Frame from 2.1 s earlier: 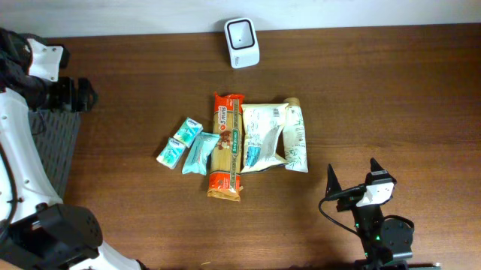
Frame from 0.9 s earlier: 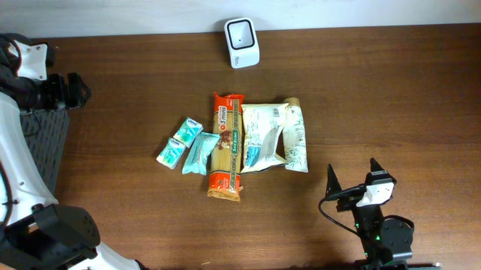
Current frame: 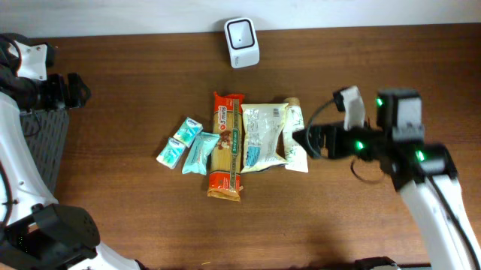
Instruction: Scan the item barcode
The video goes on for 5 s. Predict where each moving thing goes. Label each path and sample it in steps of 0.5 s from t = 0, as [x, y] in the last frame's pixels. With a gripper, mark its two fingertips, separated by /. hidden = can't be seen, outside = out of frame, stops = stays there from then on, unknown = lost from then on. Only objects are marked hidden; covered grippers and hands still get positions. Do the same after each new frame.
pale yellow snack bag: [264, 137] [264, 137] [264, 139] [265, 137] [273, 148] [277, 141] [274, 136] [272, 130] [280, 122] [295, 101] [278, 49]
robot's right gripper: [293, 133]/[321, 127] [250, 157]/[276, 161] [255, 159]/[281, 168] [266, 152]/[266, 152] [291, 149]/[291, 149] [294, 123]/[319, 119] [272, 127]/[294, 135] [279, 126]/[279, 126] [287, 109]/[287, 109] [298, 100]/[298, 100] [271, 4]/[271, 4]

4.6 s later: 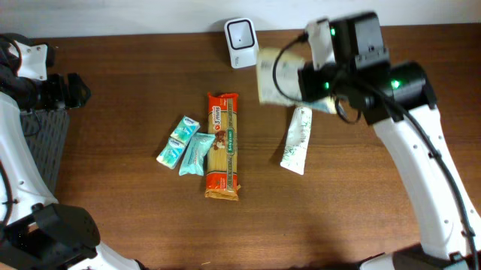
pale yellow snack bag: [299, 80] [273, 41] [261, 17] [268, 13] [316, 23] [365, 32] [388, 86] [368, 121] stops
robot's right gripper: [302, 70]/[302, 70] [261, 3]/[261, 2] [252, 6]/[252, 6] [263, 5]/[263, 5] [261, 8]/[261, 8] [386, 21]/[386, 21] [400, 85]/[400, 85] [401, 104]/[412, 110] [323, 102]/[339, 104] [280, 139]/[290, 138] [279, 148]/[299, 140]

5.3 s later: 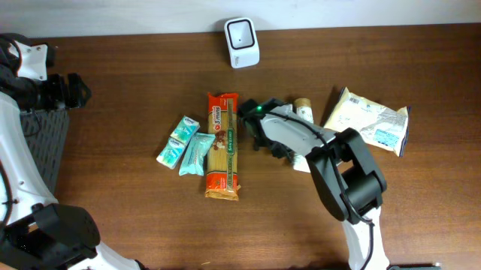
white tube with gold cap: [304, 136] [278, 135] [263, 138] [274, 141] [266, 142] [281, 136] [294, 131] [292, 138] [293, 117] [278, 113] [258, 48]
robot's right gripper: [294, 147]/[313, 140] [310, 146]/[310, 145] [267, 147]/[267, 147] [280, 140]/[293, 143] [265, 153]/[271, 154] [290, 141]/[292, 141] [279, 124]/[297, 128] [279, 138]/[287, 140] [289, 118]/[289, 118] [274, 117]/[274, 117] [267, 40]/[267, 40]

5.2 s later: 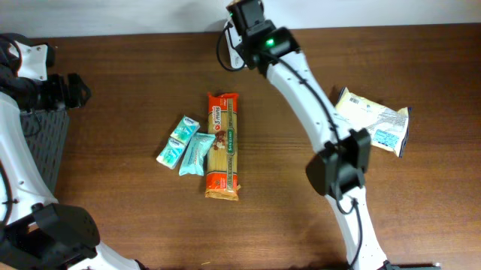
pale yellow snack bag: [368, 121] [368, 121] [368, 121] [368, 121] [372, 122] [376, 123] stops
white tube with gold cap: [252, 26] [261, 33] [266, 57] [290, 100] [323, 122] [334, 124] [337, 129] stops
orange spaghetti packet: [222, 146] [222, 146] [222, 146] [222, 146] [222, 146] [222, 146] [222, 146] [222, 147] [279, 153] [300, 156] [283, 159]
robot's right gripper: [259, 39]/[259, 38] [262, 38]/[262, 38] [262, 49]/[262, 49] [295, 118]/[295, 118] [324, 126]/[324, 126] [336, 127]/[354, 128] [253, 115]/[271, 114] [224, 145]/[228, 145] [277, 145]/[278, 145] [266, 155]/[278, 151] [261, 136]/[282, 132]

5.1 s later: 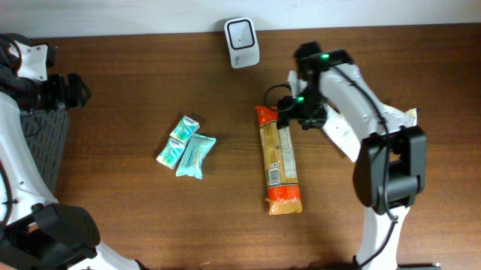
pale yellow snack bag: [379, 124] [379, 124] [379, 124] [379, 124] [379, 124] [379, 124] [379, 124] [379, 124] [379, 124] [395, 126] [416, 130]
white tube with gold cap: [337, 129] [337, 129] [337, 129] [337, 129] [337, 129] [337, 129] [337, 129] [337, 129] [337, 129] [352, 126] [374, 121]
orange spaghetti packet: [278, 160] [274, 162] [267, 154] [259, 100] [251, 65] [243, 30] [243, 21] [257, 52] [280, 98] [325, 139] [353, 134]
robot's right gripper: [276, 127]/[299, 127] [267, 147]/[280, 148] [271, 152]/[272, 152] [262, 83]/[262, 82] [241, 71]/[241, 71] [205, 10]/[205, 9] [217, 13]/[218, 13] [220, 18]/[220, 18] [278, 103]/[279, 103] [321, 126]/[321, 126] [340, 103]/[369, 99]

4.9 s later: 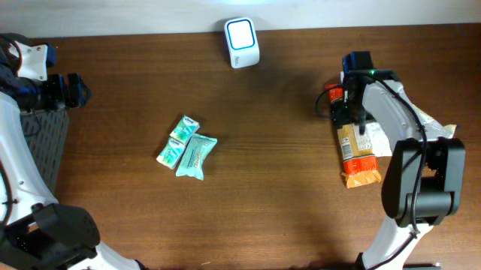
teal wipes packet: [195, 156] [195, 156] [197, 156] [199, 157] [240, 153] hidden hidden [264, 144] stops
robot's right gripper: [340, 120]/[367, 115] [256, 90]/[279, 86] [194, 149]/[217, 148] [195, 151]/[209, 150] [238, 144]/[238, 143] [256, 138]/[270, 130] [222, 144]/[239, 133] [265, 137]/[265, 137] [246, 153]/[268, 148] [257, 115]/[263, 115] [261, 125]/[261, 125]

